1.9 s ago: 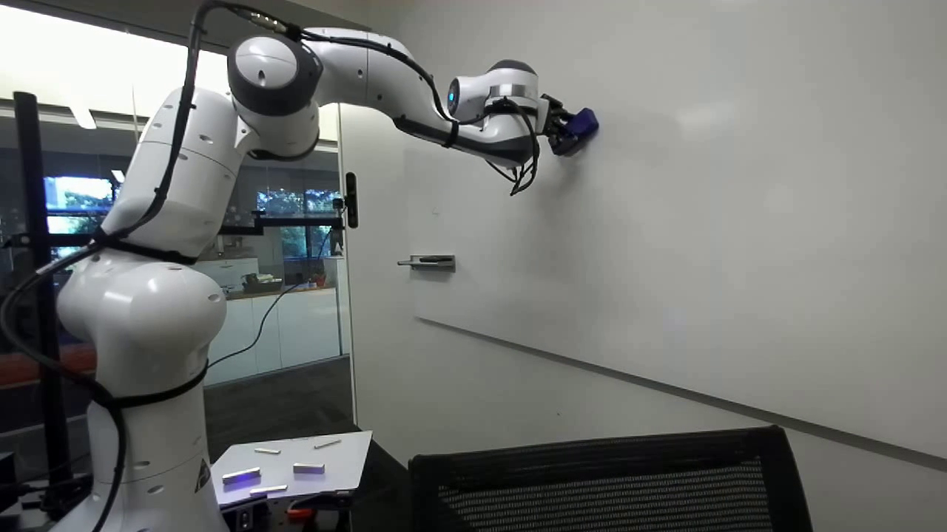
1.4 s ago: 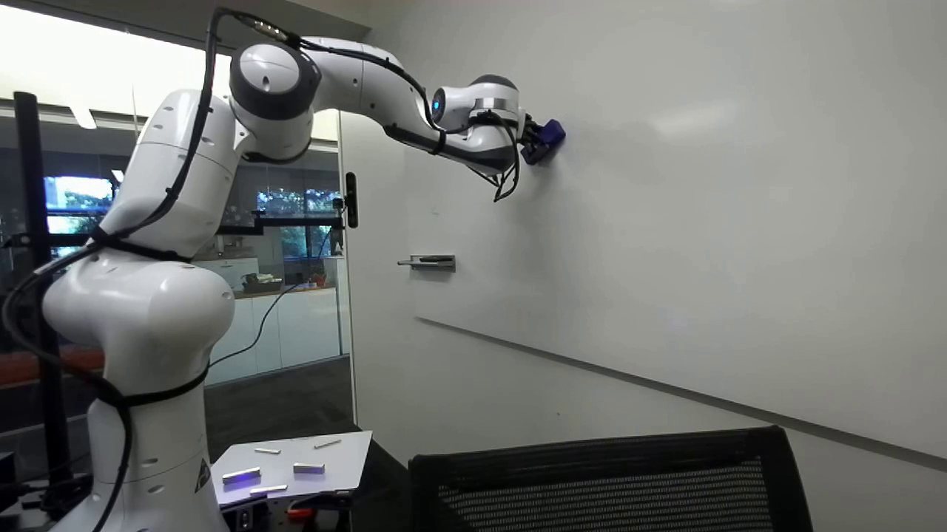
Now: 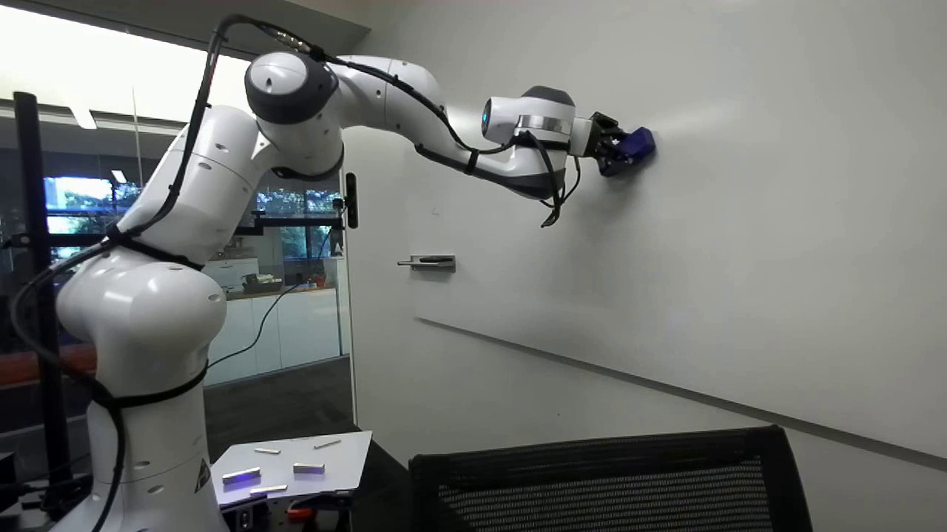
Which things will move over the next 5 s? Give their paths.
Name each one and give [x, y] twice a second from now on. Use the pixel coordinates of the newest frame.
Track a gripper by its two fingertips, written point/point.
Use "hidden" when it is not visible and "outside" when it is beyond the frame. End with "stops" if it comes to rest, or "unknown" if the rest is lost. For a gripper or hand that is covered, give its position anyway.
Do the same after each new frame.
blue whiteboard eraser: [629, 151] [644, 156] [610, 158] [563, 160] [558, 157] [594, 136] [629, 129] [643, 127] [628, 131] [589, 136] [555, 139]
gripper: [637, 160]/[631, 141] [653, 167]/[647, 147] [633, 165]/[625, 148] [571, 165]/[562, 151] [566, 161]/[558, 147] [604, 141]/[596, 123] [639, 134]/[632, 115] [653, 134]/[647, 115] [640, 137]/[632, 119] [598, 140]/[589, 125] [565, 142]/[555, 129]

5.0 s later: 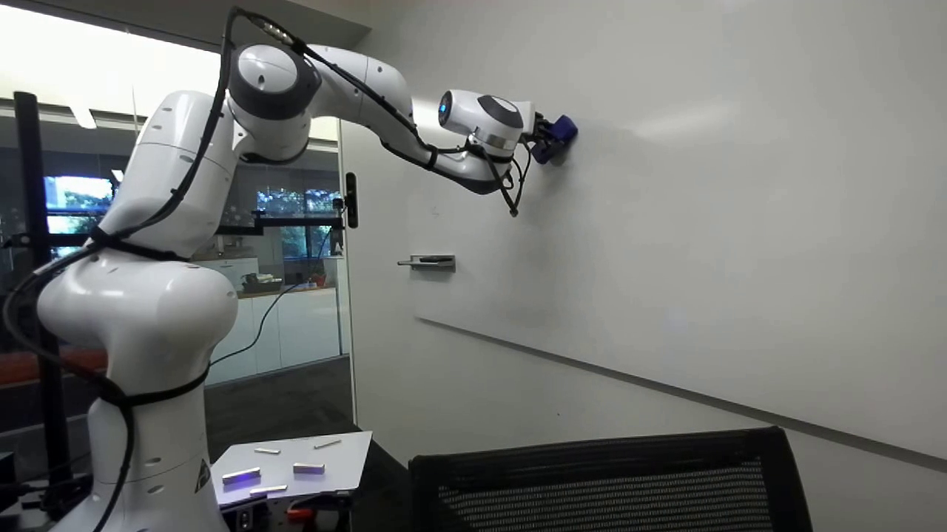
blue whiteboard eraser: [555, 139] [572, 130] [608, 126] [676, 137] [762, 157] [883, 218] [943, 332] [934, 389] hidden hidden hidden
gripper: [565, 142]/[555, 129] [576, 135]/[566, 121] [616, 126]/[608, 110] [684, 146]/[683, 126] [767, 166]/[779, 140] [910, 220]/outside outside [852, 464]/outside outside outside outside

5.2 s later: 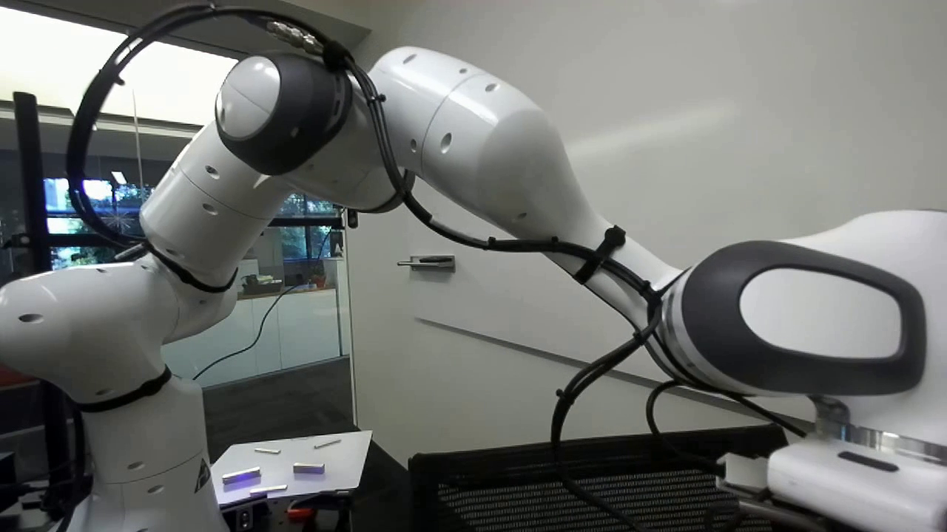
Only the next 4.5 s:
gripper: outside outside outside outside outside outside [697, 341]/[783, 349] [672, 287]/[707, 296] [641, 284]/[644, 284] [636, 290]/[637, 288]

